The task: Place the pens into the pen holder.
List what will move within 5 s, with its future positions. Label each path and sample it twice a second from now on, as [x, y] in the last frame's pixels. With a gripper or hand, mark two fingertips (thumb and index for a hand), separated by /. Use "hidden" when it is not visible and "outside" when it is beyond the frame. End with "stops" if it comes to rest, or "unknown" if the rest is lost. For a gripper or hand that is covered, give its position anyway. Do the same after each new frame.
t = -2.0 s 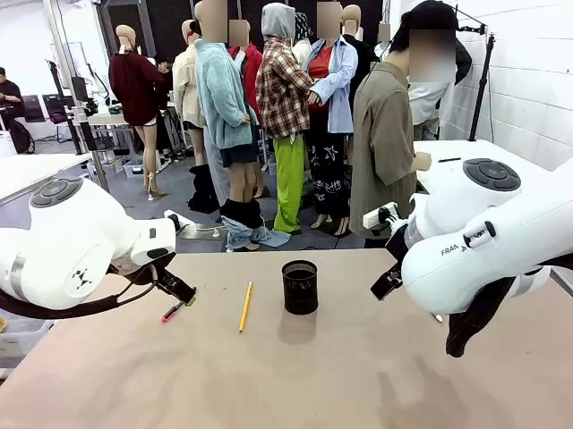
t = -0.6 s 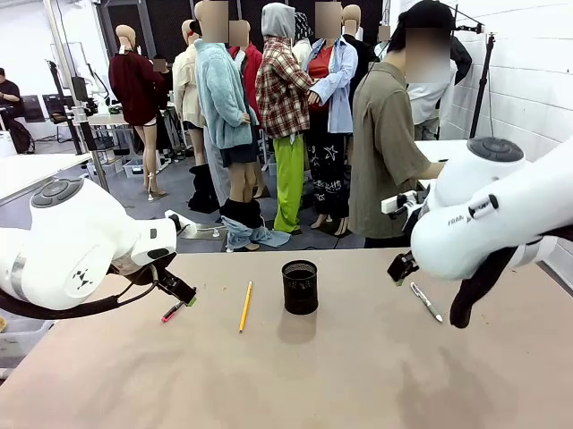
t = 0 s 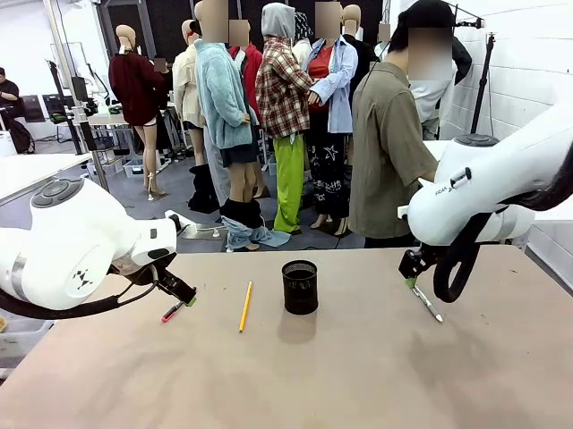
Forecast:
silver pen with grey grip: [426, 302] [426, 302] [426, 302] [423, 302] [420, 302] [409, 297] [370, 271] [330, 246] [304, 232] [297, 236] [295, 244]
hand on the left: [462, 167]/[468, 171] [457, 163]/[463, 166] [447, 155]/[452, 159] [445, 149]/[451, 152] [444, 143]/[450, 146] [443, 138]/[449, 141] [442, 139]/[449, 143] [442, 140]/[448, 144] [442, 141]/[448, 146] [444, 142]/[450, 148] [444, 148]/[450, 153]
robot's right gripper: [443, 275]/[410, 284] [440, 294]/[407, 301] [443, 298]/[410, 304] [435, 304]/[414, 308] [427, 306]/[423, 306] [413, 298]/[410, 299] [369, 264]/[367, 265] [317, 243]/[317, 245] [302, 232]/[302, 235] [295, 238]/[296, 240] [294, 249]/[295, 251]

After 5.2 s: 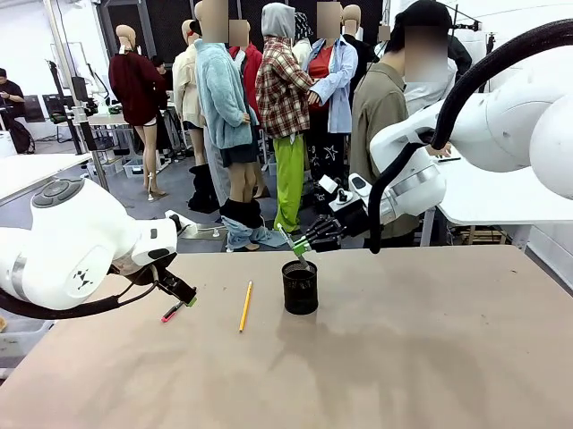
silver pen with grey grip: [295, 248] [293, 266] [292, 279] stops
sharpened yellow pencil: hidden [447, 147] hidden hidden [434, 151] [403, 154] [372, 158] [345, 165] [319, 174] [294, 181] [279, 187]
black pen with blue end: [449, 160] hidden hidden hidden [429, 149] [400, 153] [371, 158] [345, 166] [319, 174] [294, 181] [280, 188]
hand on the left: [444, 151]/[449, 156] [444, 150]/[450, 154] [442, 143]/[449, 148] [440, 143]/[447, 149] [430, 146]/[434, 153] [401, 150]/[403, 157] [373, 154]/[372, 162] [349, 163]/[347, 171] [327, 174]/[324, 181] [303, 181]/[300, 188] [290, 188]/[286, 195]
hand on the right: outside outside [436, 133]/[441, 139] [434, 137]/[440, 142] [423, 143]/[428, 148] [400, 149]/[401, 157] [376, 155]/[373, 165] [377, 191]/[377, 201] [385, 233]/[388, 244] [376, 252]/[381, 263] [365, 253]/[369, 264]
robot's left gripper: [192, 302]/[165, 285] [192, 302]/[165, 285] [192, 302]/[165, 285] [192, 302]/[165, 285] [192, 302]/[165, 285] [192, 302]/[165, 285] [192, 302]/[165, 285] [192, 302]/[165, 285] [190, 305]/[164, 289] [188, 306]/[162, 294] [188, 307]/[161, 297]
robot's right gripper: [292, 249]/[293, 251] [292, 246]/[294, 252] [321, 236]/[326, 251] [409, 227]/[405, 247] [512, 220]/[484, 228] outside/[527, 251] [562, 246]/[516, 248] stops

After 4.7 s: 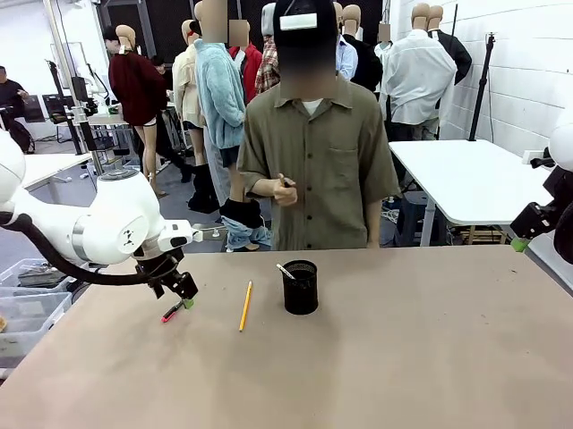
red and black pen: [177, 307] [177, 307] [178, 307] [198, 289] [219, 272] [239, 255] [207, 275] [150, 266] [129, 255] [178, 234] [248, 226]
sharpened yellow pencil: [284, 182] [276, 190] [278, 189] [286, 196] [294, 202] [302, 208] [302, 226] [299, 260] [292, 252] [294, 263] [295, 267]
black pen with blue end: [284, 182] [278, 191] [280, 193] [289, 202] [297, 210] [305, 219] [306, 238] [302, 271] [302, 281] stops
hand on the left: [294, 183]/[290, 190] [287, 191]/[284, 198] [290, 190]/[286, 198] [300, 197]/[295, 204] [309, 203]/[304, 211] [319, 210]/[312, 217] [320, 229]/[312, 236] [320, 248]/[312, 252] [300, 215]/[298, 220] [275, 208]/[270, 213] [265, 246]/[258, 255]
hand on the right: [368, 253]/[372, 264] [363, 253]/[367, 264] [364, 253]/[369, 264] [370, 254]/[375, 265] [376, 255]/[381, 265] [382, 256]/[387, 266] [383, 256]/[388, 266] [382, 256]/[387, 266] [382, 256]/[387, 266] [379, 255]/[384, 266] [372, 255]/[377, 265]
robot's left gripper: [189, 306]/[162, 295] [187, 307]/[163, 298] [183, 308]/[171, 303] [179, 307]/[176, 306] [201, 291]/[199, 289] [238, 260]/[237, 258] [207, 280]/[208, 278] [153, 272]/[153, 269] [121, 261]/[121, 258] [169, 241]/[170, 238] [248, 233]/[249, 230]

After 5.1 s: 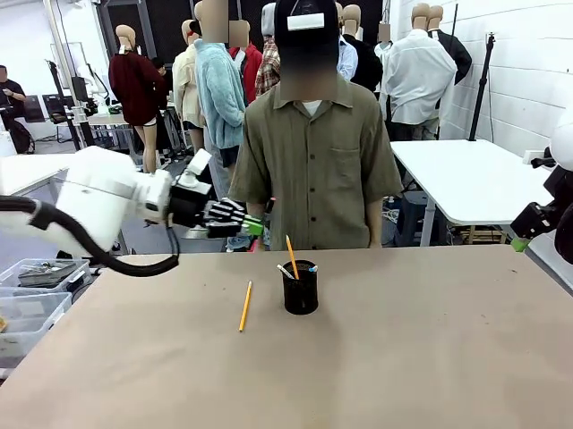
red and black pen: [262, 225] [284, 220] [289, 223] [296, 230] [300, 236] [303, 239] [304, 254] [302, 276] stops
hand on the left: [263, 256]/[257, 265] [257, 255]/[252, 265] [264, 256]/[259, 265] [280, 255]/[275, 265] [294, 254]/[289, 265] [289, 254]/[285, 265] [286, 254]/[281, 265] stops
hand on the right: [371, 255]/[375, 265] [363, 255]/[368, 265] [368, 255]/[373, 265] [380, 254]/[384, 264] [392, 251]/[397, 262] [383, 251]/[387, 261] [376, 250]/[380, 260] stops
robot's left gripper: [260, 231]/[261, 228] [287, 227]/[288, 224] [288, 225]/[289, 223] [297, 240]/[298, 237] [301, 242]/[302, 239] [305, 246]/[306, 244] [306, 248]/[307, 242] [298, 246]/[301, 231] [250, 231]/[241, 209] [221, 262]/[196, 246] [227, 303]/[201, 290]

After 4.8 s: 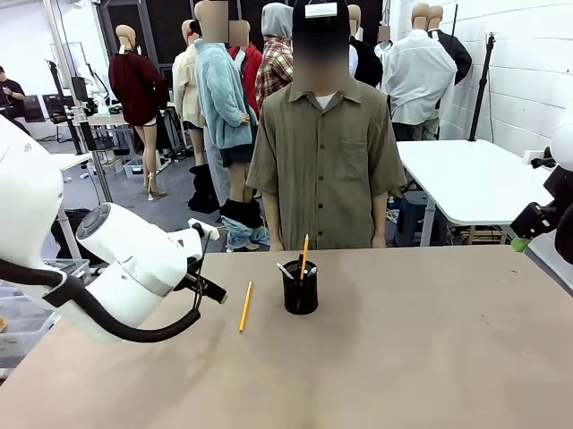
yellow pencil with eraser: [245, 307] [245, 307] [245, 307] [245, 307] [245, 307] [245, 307] [245, 307] [245, 307] [243, 307] [241, 305] [245, 282]
robot's left gripper: [224, 299]/[199, 285] [225, 298]/[199, 286] [248, 273]/[222, 260] [250, 274]/[224, 262] [248, 292]/[230, 286] [245, 295]/[237, 292] [254, 301]/[238, 296] [254, 307]/[235, 300] [250, 309]/[236, 303] [243, 307]/[241, 307] [249, 288]/[247, 287]

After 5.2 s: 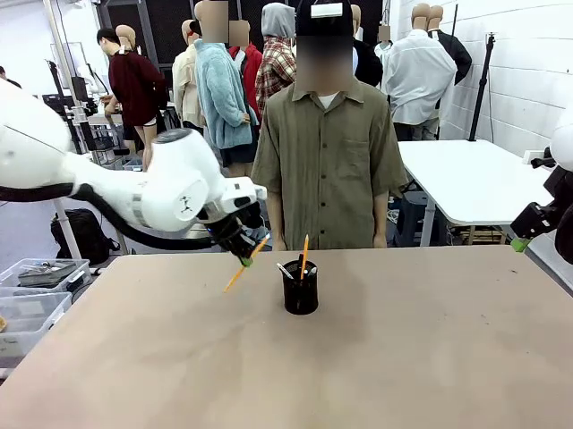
yellow pencil with eraser: [247, 263] [256, 240] [262, 221] [274, 214] [287, 209] [300, 220] [301, 228] [299, 237] [301, 256] [302, 264] [304, 266]
robot's left gripper: [249, 266]/[247, 265] [259, 245]/[257, 244] [258, 221]/[257, 220] [273, 221]/[273, 219] [288, 214]/[288, 213] [301, 226]/[302, 224] [301, 234]/[302, 232] [299, 240]/[300, 239] [302, 240]/[303, 238] [302, 244]/[304, 232] [274, 239]/[276, 221]

